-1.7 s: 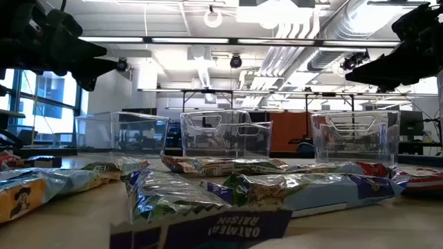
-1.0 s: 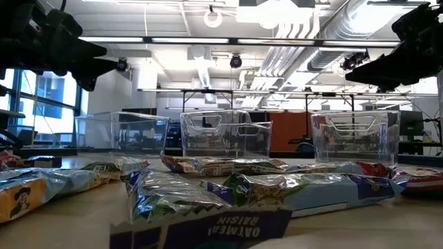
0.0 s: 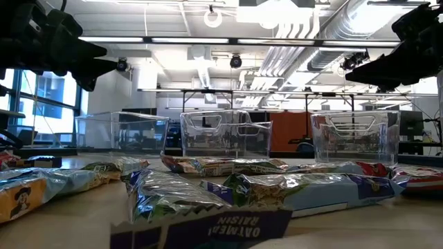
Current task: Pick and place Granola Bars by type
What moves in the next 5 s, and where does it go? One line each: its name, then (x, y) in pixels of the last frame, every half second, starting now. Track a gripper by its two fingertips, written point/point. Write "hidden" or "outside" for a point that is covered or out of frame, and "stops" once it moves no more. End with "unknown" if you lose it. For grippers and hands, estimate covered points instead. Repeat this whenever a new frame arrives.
robot's left gripper: (117, 66)/(106, 54) (117, 66)/(106, 54) (117, 66)/(106, 54) (117, 66)/(106, 54) (117, 66)/(106, 54) (117, 67)/(107, 54) (117, 65)/(107, 53) (121, 75)/(116, 66) (120, 43)/(118, 33) (142, 67)/(139, 62) (110, 70)/(99, 56)
robot's right gripper: (353, 74)/(347, 78) (353, 74)/(347, 78) (353, 74)/(347, 78) (353, 74)/(347, 78) (348, 72)/(345, 75) (348, 66)/(344, 67) (345, 54)/(343, 54) (350, 17)/(348, 21) (357, 0)/(352, 7) (354, 3)/(349, 11) (348, 16)/(344, 18)

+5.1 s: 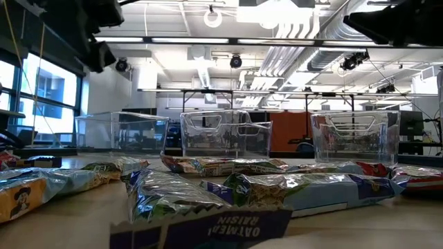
red granola bar: (6, 159) (6, 159) (6, 159) (6, 159) (5, 158) (3, 154) (6, 151) (65, 106) (118, 90) (125, 128) (123, 141)
robot's left gripper: (98, 72)/(84, 56) (40, 99)/(36, 87) outside outside/(2, 145) outside outside outside (57, 90)/(57, 88) (140, 85)/(142, 85) (133, 130)/(134, 130) (131, 136)/(133, 137)
robot's right gripper: (348, 19)/(343, 20) (347, 23)/(342, 25) (347, 23)/(342, 25) (347, 26)/(342, 28) (347, 32)/(341, 34) (347, 34)/(342, 36) (348, 42)/(341, 43) (347, 41)/(341, 43) (347, 38)/(341, 41) (347, 39)/(341, 42) (340, 48)/(338, 49)

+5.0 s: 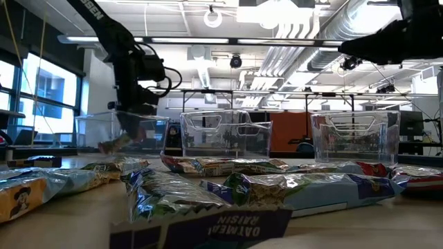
red granola bar: (123, 141) (123, 142) (122, 149) stops
blue and red granola bar: (192, 165) (192, 165) (192, 165) (192, 165) (192, 165) (192, 165) (192, 165) (192, 163) (195, 155) (143, 63) (139, 119)
robot's left gripper: (131, 136)/(133, 137) (132, 138)/(134, 138) (130, 138)/(133, 139) (128, 123)/(134, 123) (151, 46)/(158, 43) (154, 44)/(160, 41) (157, 47)/(162, 45) (156, 48)/(162, 45) (157, 48)/(162, 45) (159, 46)/(164, 43) (161, 43)/(167, 42)
robot's right gripper: (340, 48)/(338, 49) (342, 45)/(339, 46) (342, 49)/(339, 51) (343, 46)/(339, 49) (297, 10)/(294, 13) (229, 95)/(221, 95) (219, 157)/(210, 154) (227, 167)/(216, 164) (221, 169)/(218, 168) (153, 69)/(153, 67) (148, 100)/(148, 100)

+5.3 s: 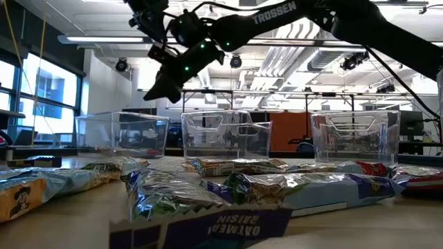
robot's left gripper: (161, 43)/(166, 42) (160, 44)/(166, 42) (160, 45)/(165, 43) (155, 47)/(161, 45) (157, 47)/(162, 44) (157, 47)/(162, 43) (132, 43)/(134, 35) (34, 68)/(44, 60) (6, 99)/(17, 91) outside outside
robot's right gripper: (144, 97)/(144, 96) (157, 67)/(157, 64) (171, 54)/(165, 58) (130, 83)/(121, 78) (133, 102)/(122, 97) (125, 97)/(116, 92) (125, 99)/(117, 92) (132, 106)/(125, 99) (138, 111)/(134, 104) stops

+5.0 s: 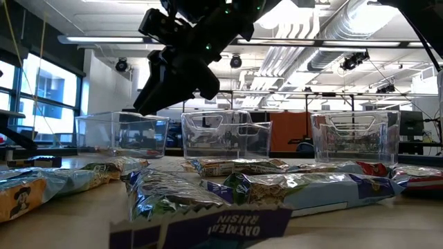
pale blue granola bar: hidden hidden hidden hidden hidden (25, 114) (126, 67) (171, 67) (189, 90) (196, 111) (202, 124)
robot's left gripper: outside outside outside outside outside (14, 121)/(25, 114) (139, 61)/(144, 54) (201, 73)/(206, 68) (223, 112)/(228, 110) (222, 125)/(226, 124) (219, 136)/(222, 136)
robot's right gripper: (140, 112)/(136, 106) (139, 111)/(135, 105) (138, 110)/(134, 104) (137, 109)/(132, 103) (140, 111)/(137, 103) (178, 126)/(169, 117) (206, 136)/(196, 129) (209, 137)/(200, 132) (214, 139)/(207, 135) (248, 146)/(243, 143) (258, 146)/(250, 143)

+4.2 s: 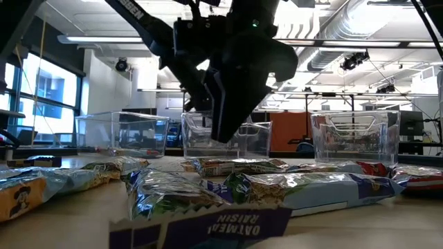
pale blue granola bar: (192, 103) (198, 116) (204, 130) (210, 143) (213, 148) (217, 153) stops
silver and orange granola bar: (238, 167) (238, 167) (238, 167) (238, 167) (238, 167) (238, 167) (238, 167) (238, 167) (238, 167) (238, 159) (235, 124)
robot's left gripper: (222, 123)/(227, 121) (219, 129)/(224, 129) (219, 136)/(223, 136) (213, 137)/(218, 137) (221, 133)/(226, 132) (221, 139)/(227, 140) (224, 91)/(231, 90) (208, 43)/(213, 40) (198, 44)/(202, 41) (193, 44)/(198, 43) (173, 19)/(180, 20)
robot's right gripper: (224, 141)/(218, 138) (251, 146)/(246, 144) (259, 146)/(251, 143) (262, 146)/(253, 143) (256, 146)/(247, 143) (254, 145)/(245, 142) (250, 145)/(242, 142) (223, 147)/(218, 145) (216, 180)/(210, 175) (218, 182)/(214, 179) (220, 124)/(218, 120)

